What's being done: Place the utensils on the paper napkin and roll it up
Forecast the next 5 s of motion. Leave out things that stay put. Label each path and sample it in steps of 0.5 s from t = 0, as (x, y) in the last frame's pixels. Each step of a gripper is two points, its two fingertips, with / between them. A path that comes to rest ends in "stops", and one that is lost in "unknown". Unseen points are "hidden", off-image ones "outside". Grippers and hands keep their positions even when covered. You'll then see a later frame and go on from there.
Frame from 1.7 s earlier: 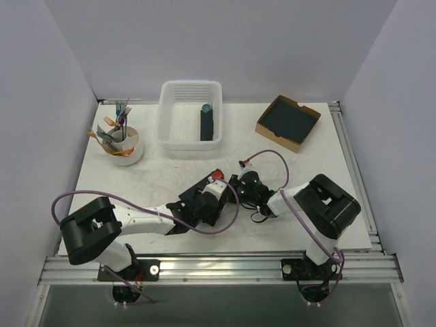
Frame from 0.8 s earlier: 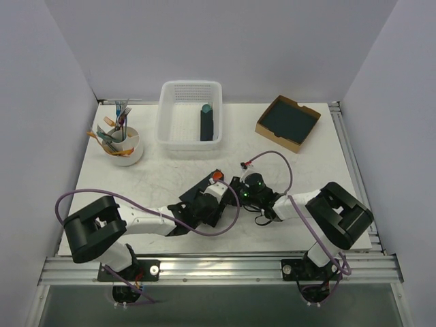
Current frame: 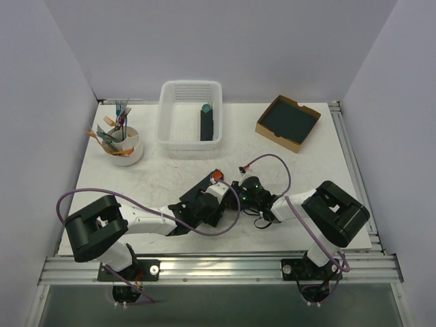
dark paper napkin: (206, 198) (206, 198) (206, 199) (206, 200) (206, 201) (206, 202) (207, 205) stops
orange spoon: (213, 195) (213, 195) (213, 196) (213, 197) (214, 198) (215, 200) (216, 202) stops
robot's left gripper: (206, 205)/(220, 214) (207, 205)/(220, 214) (207, 205)/(220, 214) (209, 206)/(221, 216) (209, 208)/(222, 217) (210, 211)/(222, 221) (211, 213)/(222, 223) (213, 215)/(224, 226) stops
robot's right gripper: (219, 203)/(219, 203) (222, 194)/(222, 194) (221, 189)/(221, 189) (221, 183)/(221, 183) (220, 182)/(220, 182) (224, 176)/(224, 176) (231, 175)/(231, 175) (227, 194)/(227, 194) (216, 201)/(216, 201) (216, 193)/(216, 193) (223, 196)/(223, 196)

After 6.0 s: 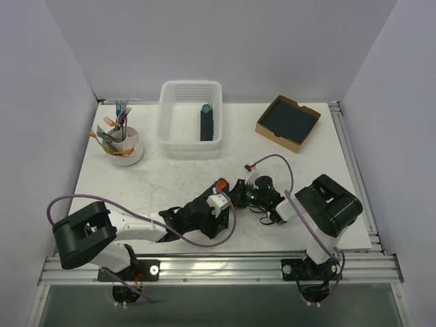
robot's left gripper: (214, 217)/(224, 228) (214, 217)/(224, 228) (214, 217)/(224, 229) (214, 217)/(224, 229) (214, 217)/(224, 229) (206, 201)/(219, 211) (182, 200)/(204, 206) (177, 208)/(194, 207) (181, 211)/(193, 209) (187, 209)/(193, 208) (187, 208)/(187, 208)

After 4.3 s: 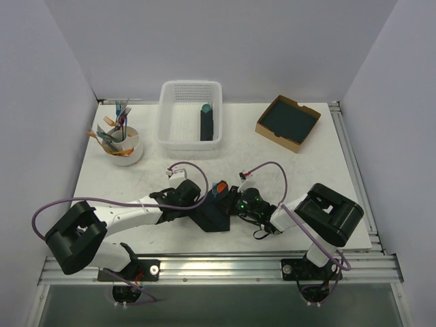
robot's left gripper: (185, 210)/(194, 208) (188, 209)/(188, 209) (186, 200)/(186, 200) (178, 208)/(191, 206) (183, 212)/(194, 210) (180, 214)/(192, 212) (181, 214)/(192, 212) (183, 213)/(193, 212) (187, 213)/(196, 213) (188, 213)/(191, 213) (189, 212)/(189, 212)

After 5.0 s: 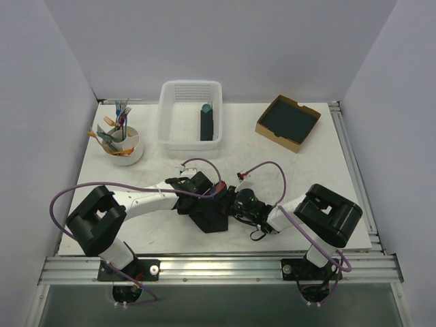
robot's left gripper: (189, 212)/(189, 212) (186, 209)/(186, 209) (185, 204)/(185, 204) (185, 203)/(185, 203) (189, 200)/(189, 200) (196, 196)/(196, 196) (204, 197)/(204, 197) (210, 197)/(210, 197) (208, 200)/(208, 200) stops
robot's right gripper: (214, 204)/(214, 204) (213, 204)/(213, 204) (208, 205)/(208, 205) (206, 205)/(206, 205) (205, 204)/(205, 204) (205, 204)/(205, 204) (205, 204)/(205, 204) (206, 204)/(206, 204) (207, 204)/(207, 204) (208, 201)/(208, 201) (210, 209)/(210, 209)

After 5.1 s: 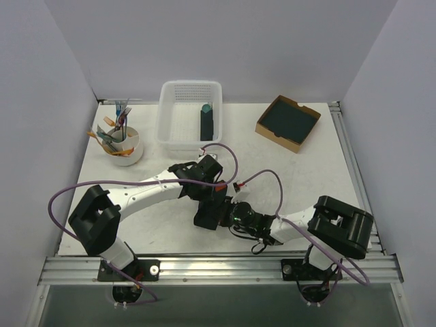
robot's left gripper: (206, 199)/(206, 199) (206, 199)/(206, 199) (208, 199)/(208, 199) (211, 200)/(211, 200) (213, 199)/(213, 199) (215, 200)/(215, 200) (218, 200)/(218, 200) (221, 207)/(221, 207) (223, 208)/(223, 208) (225, 208)/(225, 208) (223, 204)/(226, 205)
robot's right gripper: (208, 214)/(208, 214) (202, 217)/(202, 217) (199, 218)/(199, 218) (198, 218)/(198, 218) (202, 216)/(202, 216) (223, 210)/(225, 210) (231, 193)/(238, 196) (223, 193)/(230, 197) (219, 197)/(225, 200) (217, 199)/(220, 201) (217, 200)/(217, 200)

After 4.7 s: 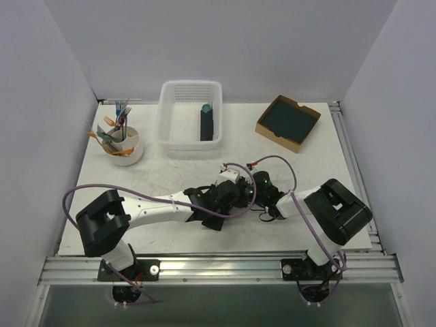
robot's left gripper: (226, 206)/(226, 206) (217, 200)/(231, 204) (206, 204)/(219, 209) (207, 206)/(217, 216) (212, 208)/(219, 219) (217, 210)/(220, 214) (218, 213)/(218, 213) (218, 213)/(218, 213) (219, 213)/(219, 213) (219, 213)/(219, 213) (208, 191)/(221, 203)

